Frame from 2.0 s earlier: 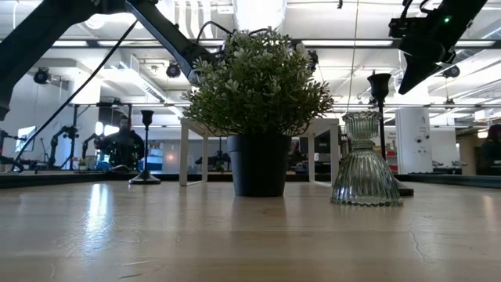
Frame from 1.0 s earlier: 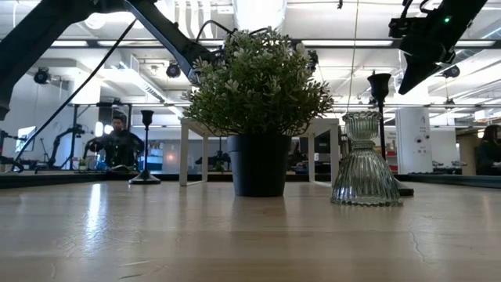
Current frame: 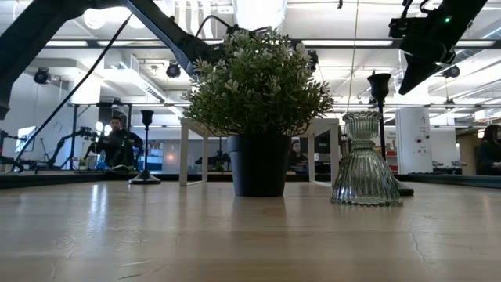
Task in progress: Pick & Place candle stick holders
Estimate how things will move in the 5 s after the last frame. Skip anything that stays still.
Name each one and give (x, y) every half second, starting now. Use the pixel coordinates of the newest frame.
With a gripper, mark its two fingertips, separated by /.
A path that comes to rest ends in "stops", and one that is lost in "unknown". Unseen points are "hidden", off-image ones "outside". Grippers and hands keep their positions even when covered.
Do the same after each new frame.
robot's left gripper: (255, 110)/(274, 108) (258, 100)/(277, 98) (255, 94)/(274, 92) (259, 76)/(279, 73) (290, 49)/(307, 39) (239, 17)/(247, 7) (180, 36)/(183, 22) (160, 48)/(162, 38) (153, 59)/(156, 51) (150, 65)/(155, 58) (146, 66)/(153, 62)
robot's right gripper: (400, 94)/(400, 94) (400, 94)/(400, 94) (402, 97)/(402, 97) (403, 100)/(403, 100) (402, 99)/(403, 99) (403, 91)/(404, 91) (379, 76)/(379, 76) (387, 92)/(387, 92) (388, 119)/(389, 119) (391, 138)/(405, 140) (382, 141)/(400, 145)

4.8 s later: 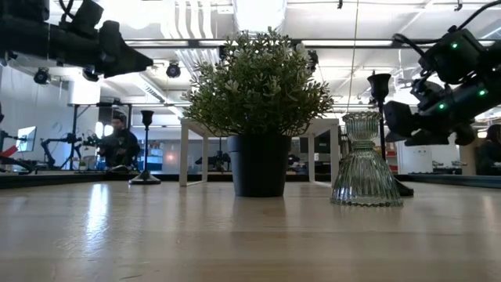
amber ribbed glass candle holder: hidden hidden hidden hidden hidden hidden (356, 73) (345, 79) (327, 89) (317, 97) (315, 101)
robot's right gripper: (386, 140)/(404, 144) (381, 150)/(399, 153) (365, 161)/(384, 163) (360, 166)/(378, 166) (361, 162)/(374, 163) (364, 146)/(369, 146) (359, 92)/(363, 94) (334, 69)/(336, 71) (311, 87)/(314, 88) (307, 101)/(310, 102) (308, 103)/(311, 105)

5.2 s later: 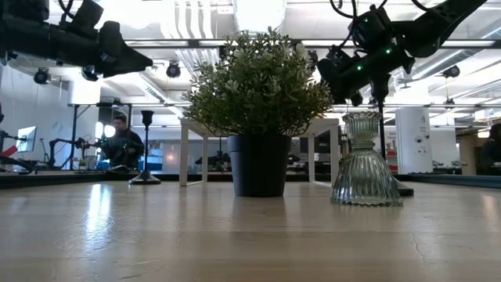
clear ribbed glass candle holder: (366, 161) (366, 161) (366, 161) (366, 161) (366, 161) (366, 161) (366, 161) (366, 161) (363, 161) (361, 126) (350, 47)
robot's right gripper: (305, 102)/(311, 105) (307, 87)/(316, 93) (335, 57)/(342, 65) (355, 12)/(352, 26) outside outside/(425, 10) (425, 89)/(424, 96) (377, 143)/(385, 150) (338, 152)/(351, 158) (335, 147)/(342, 149) outside/(345, 6)

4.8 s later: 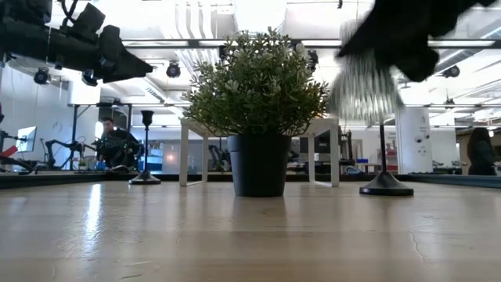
clear ribbed glass candle holder: (364, 75) (328, 4) hidden hidden hidden hidden hidden hidden hidden hidden hidden
robot's right gripper: (338, 61)/(342, 74) outside (264, 8)/(268, 14) (248, 60)/(253, 63) (246, 84)/(252, 86) (249, 94)/(254, 97) (249, 95)/(254, 97) (248, 94)/(252, 97) (250, 97)/(253, 99) (246, 93)/(253, 97) (244, 74)/(252, 79)

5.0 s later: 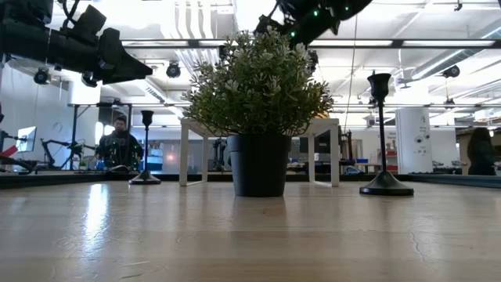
robot's right gripper: (244, 74)/(252, 79) (246, 45)/(252, 51) (257, 13)/(258, 14) (278, 49)/(278, 49) (271, 68)/(271, 68) (272, 84)/(272, 84) (272, 89)/(272, 89) (272, 89)/(272, 89) (272, 97)/(272, 97) (269, 96)/(269, 96) (268, 95)/(268, 95)

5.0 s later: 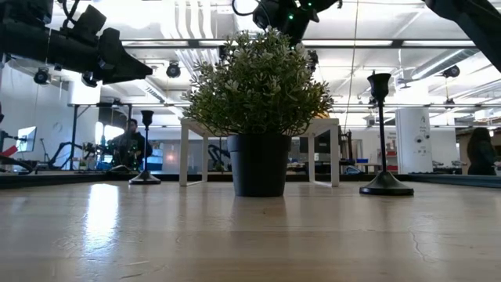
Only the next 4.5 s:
black metal candlestick holder: (384, 136) (384, 136) (384, 136) (384, 136) (384, 136) (384, 136) (384, 136) (384, 136) (378, 115) (362, 52)
robot's right gripper: (268, 95)/(268, 95) (272, 94)/(272, 94) (269, 60)/(269, 60) outside outside (425, 76)/(427, 77) (392, 110)/(407, 118) (374, 124)/(391, 129) (372, 127)/(374, 128) (351, 33)/(351, 33)

